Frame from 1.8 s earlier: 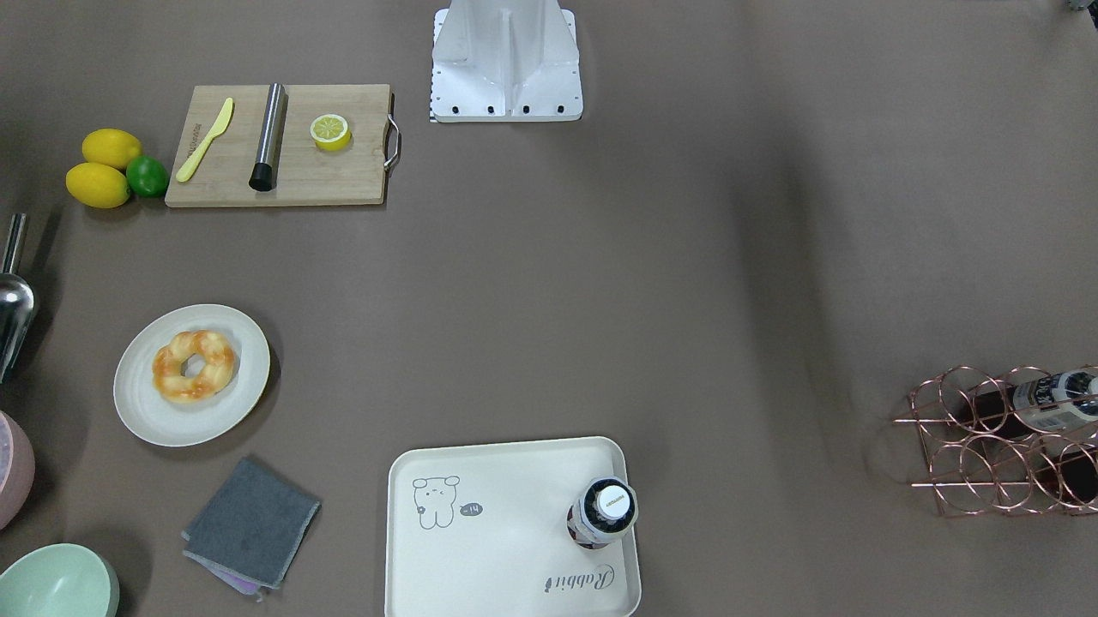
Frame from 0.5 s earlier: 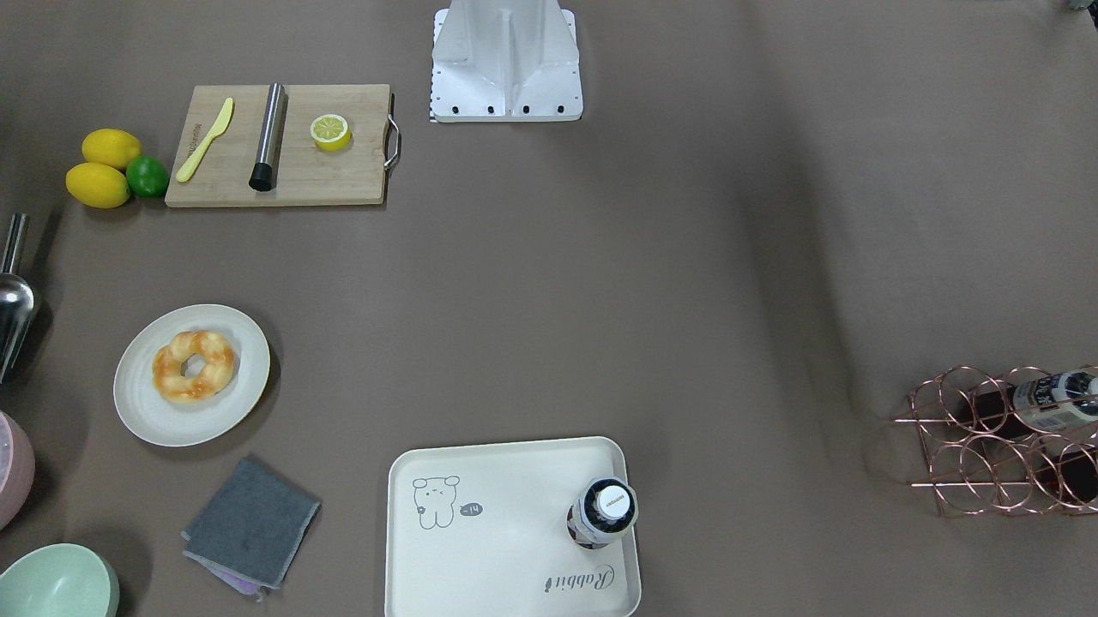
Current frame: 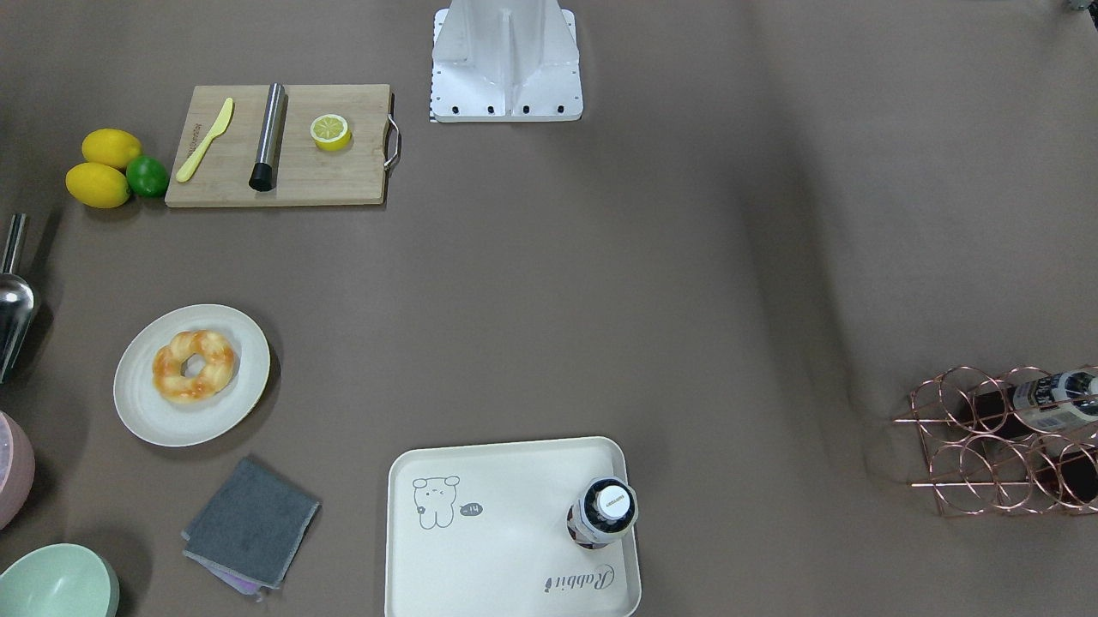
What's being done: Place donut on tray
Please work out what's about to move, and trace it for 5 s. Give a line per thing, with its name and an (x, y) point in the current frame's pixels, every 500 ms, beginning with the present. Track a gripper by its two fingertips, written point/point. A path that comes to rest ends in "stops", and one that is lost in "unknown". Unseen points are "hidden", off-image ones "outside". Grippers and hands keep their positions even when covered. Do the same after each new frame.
glazed donut: (194, 367) (194, 367) (194, 367) (194, 367) (194, 367) (194, 367) (190, 365) (180, 360) (176, 357) (203, 360) (249, 375)
white round plate: (192, 375) (192, 375) (192, 375) (192, 375) (192, 375) (192, 375) (192, 375) (192, 375) (194, 375) (203, 370) (242, 383)
black robot gripper: outside outside outside outside outside outside (137, 361)/(130, 355) (146, 358)/(139, 355) (152, 356)/(145, 355) (146, 354)/(142, 356) (177, 367)/(173, 371)

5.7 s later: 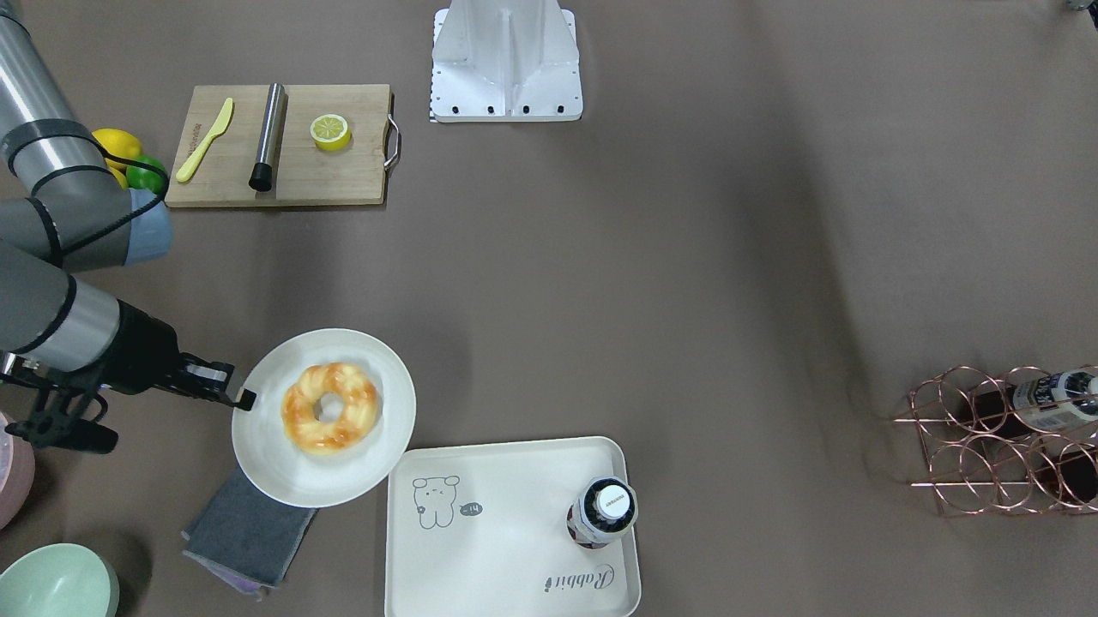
glazed donut: (331, 408) (381, 452) (432, 497) (463, 526) (475, 533) stops
white round plate: (324, 418) (376, 463) (428, 507) (460, 534) (469, 539) stops
black robot gripper: (254, 399)/(249, 406) (309, 433)/(302, 445) (364, 467)/(355, 484) (404, 490)/(394, 507) (423, 499)/(412, 516) (432, 504)/(421, 522) (337, 457)/(326, 472) (173, 376)/(165, 385) (39, 310)/(33, 314) outside outside

